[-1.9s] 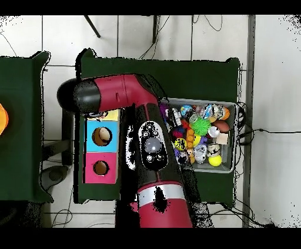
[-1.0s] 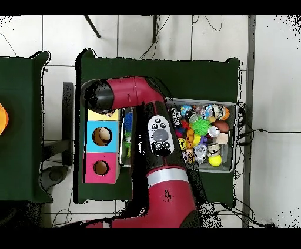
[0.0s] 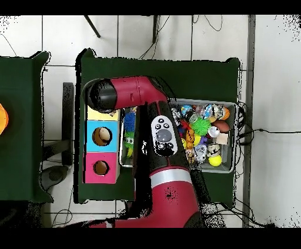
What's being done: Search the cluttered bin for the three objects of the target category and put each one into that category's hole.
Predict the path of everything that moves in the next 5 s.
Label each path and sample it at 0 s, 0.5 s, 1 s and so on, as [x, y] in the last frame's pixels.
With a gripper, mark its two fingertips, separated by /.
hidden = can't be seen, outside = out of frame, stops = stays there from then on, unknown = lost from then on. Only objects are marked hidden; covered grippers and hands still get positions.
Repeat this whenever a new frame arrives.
gripper: [115, 91]/[115, 91] [115, 103]/[115, 103] [112, 107]/[112, 107] [104, 106]/[104, 106] [104, 103]/[104, 103] [106, 98]/[106, 98] stops

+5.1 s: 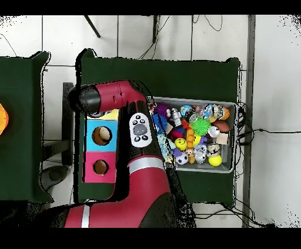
gripper: [106, 99]/[107, 99] [109, 101]/[111, 101] [107, 103]/[110, 104] [103, 98]/[109, 99] [102, 95]/[113, 96] [98, 94]/[109, 96] [75, 99]/[86, 101] [73, 103]/[84, 104] [84, 105]/[95, 106] [90, 105]/[99, 106] [90, 105]/[99, 106]

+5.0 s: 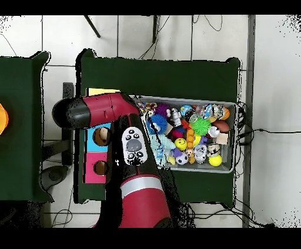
gripper: [90, 105]/[99, 106] [90, 104]/[100, 105] [91, 104]/[100, 105] [91, 104]/[100, 106] [90, 104]/[100, 105] [92, 101]/[102, 103] [97, 100]/[107, 101] stops

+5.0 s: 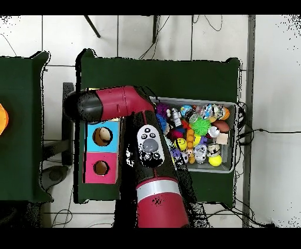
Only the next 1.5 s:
gripper: [99, 100]/[109, 101] [99, 99]/[109, 101] [104, 99]/[104, 99] [106, 100]/[106, 100]

